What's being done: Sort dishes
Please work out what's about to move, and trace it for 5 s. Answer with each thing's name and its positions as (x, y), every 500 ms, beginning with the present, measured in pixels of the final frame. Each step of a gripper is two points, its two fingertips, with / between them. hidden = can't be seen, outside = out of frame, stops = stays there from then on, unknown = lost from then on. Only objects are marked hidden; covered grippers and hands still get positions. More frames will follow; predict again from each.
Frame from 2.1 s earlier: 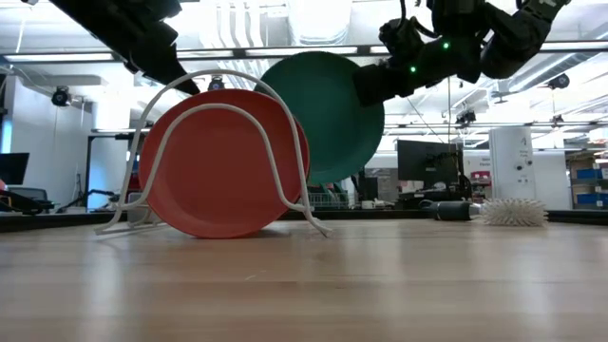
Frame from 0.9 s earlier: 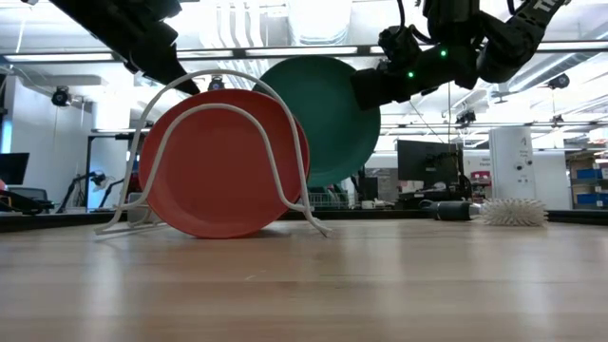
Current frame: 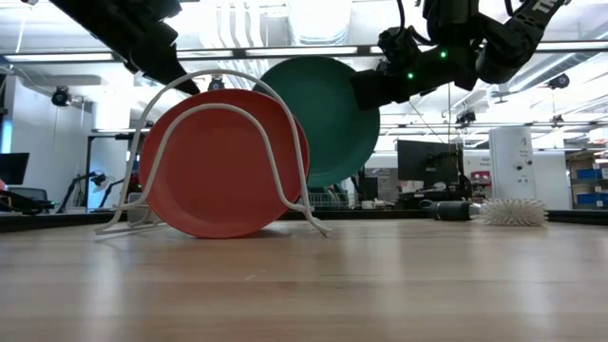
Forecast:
green plate: (314, 122) (313, 122) (313, 123) (313, 127) (312, 130) (308, 129) (304, 130) (299, 132) (294, 134) (295, 139) (302, 142)
robot's right gripper: (364, 97)/(364, 97) (362, 97)/(362, 97) (361, 97)/(361, 97) (360, 98)/(360, 98) (360, 103)/(360, 103) (357, 101)/(357, 101) (351, 96)/(351, 96) (347, 110)/(347, 110) (340, 106)/(340, 106) (333, 101)/(335, 100) (323, 95)/(328, 93)

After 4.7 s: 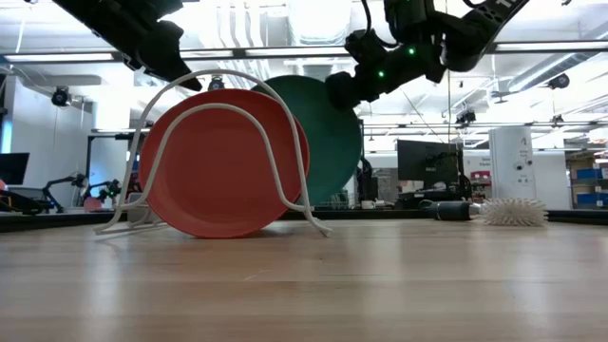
green plate: (296, 142) (306, 142) (315, 142) (281, 123) (264, 127) (257, 132) (274, 141) hidden hidden hidden hidden
robot's left gripper: (198, 89)/(201, 89) (198, 89)/(201, 89) (198, 89)/(201, 89) (198, 89)/(201, 89) (198, 89)/(201, 89) (198, 90)/(201, 91) (198, 90)/(201, 91) (198, 90)/(201, 91) (198, 90)/(201, 91) (195, 88)/(198, 89) (171, 60)/(176, 61)
robot's right gripper: (331, 101)/(335, 100) (316, 88)/(321, 87) (310, 81)/(318, 79) (313, 77)/(315, 77) (308, 68)/(308, 68) (297, 88)/(297, 88) (295, 90)/(298, 89) (292, 90)/(301, 88) (290, 78)/(302, 75) (311, 104)/(320, 101) (342, 124)/(348, 122)

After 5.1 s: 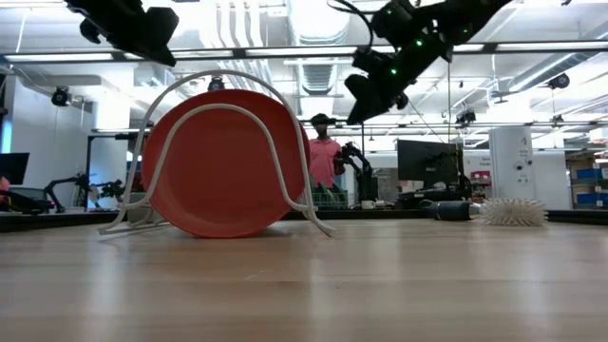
robot's left gripper: (169, 61)/(174, 63) (171, 72)/(171, 72) (171, 95)/(171, 95) (171, 106)/(171, 106) (178, 123)/(178, 123) (188, 120)/(188, 120) (192, 123)/(192, 123) (198, 119)/(198, 119) (199, 119)/(199, 119) (193, 116)/(193, 116) (181, 119)/(181, 119)
robot's right gripper: (346, 121)/(349, 121) (356, 135)/(356, 135) (353, 134)/(353, 134) (357, 143)/(358, 143) (357, 143)/(357, 143) (358, 143)/(358, 143) (358, 143)/(358, 143) (357, 143)/(357, 143) (357, 143)/(357, 143) (357, 143)/(357, 143) (340, 136)/(340, 136)

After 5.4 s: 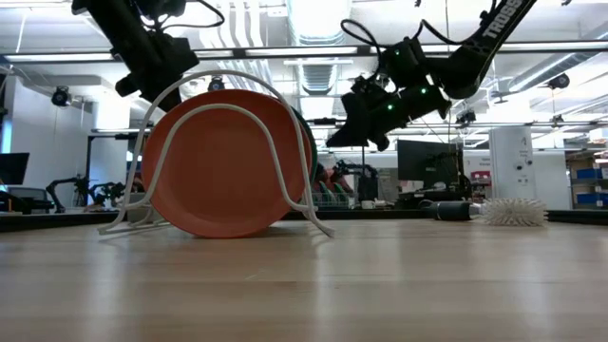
robot's left gripper: (183, 122)/(183, 122) (184, 121)/(184, 121) (185, 120)/(185, 120) (187, 119)/(187, 119) (187, 118)/(187, 118) (186, 117)/(186, 117) (196, 66)/(196, 66) (248, 29)/(248, 29) (193, 15)/(193, 15) (159, 50)/(159, 50) (153, 78)/(153, 78)
robot's right gripper: (326, 142)/(326, 142) (327, 148)/(327, 148) (322, 149)/(322, 149) (320, 151)/(320, 151) (318, 153)/(318, 153) (320, 155)/(320, 155) (357, 112)/(357, 112) (351, 54)/(351, 54) (397, 22)/(397, 22) (456, 23)/(456, 23) (496, 1)/(496, 1)

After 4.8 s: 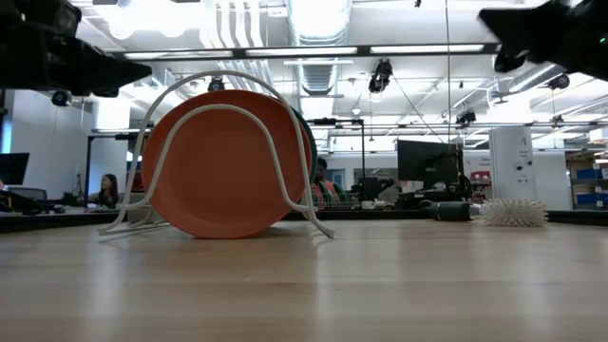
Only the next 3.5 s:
robot's left gripper: (149, 67)/(149, 67) (152, 98)/(152, 98) (97, 113)/(97, 113) (92, 116)/(92, 116) stops
robot's right gripper: (473, 22)/(473, 22) (493, 18)/(493, 18) (487, 46)/(487, 46) (486, 72)/(486, 72) stops

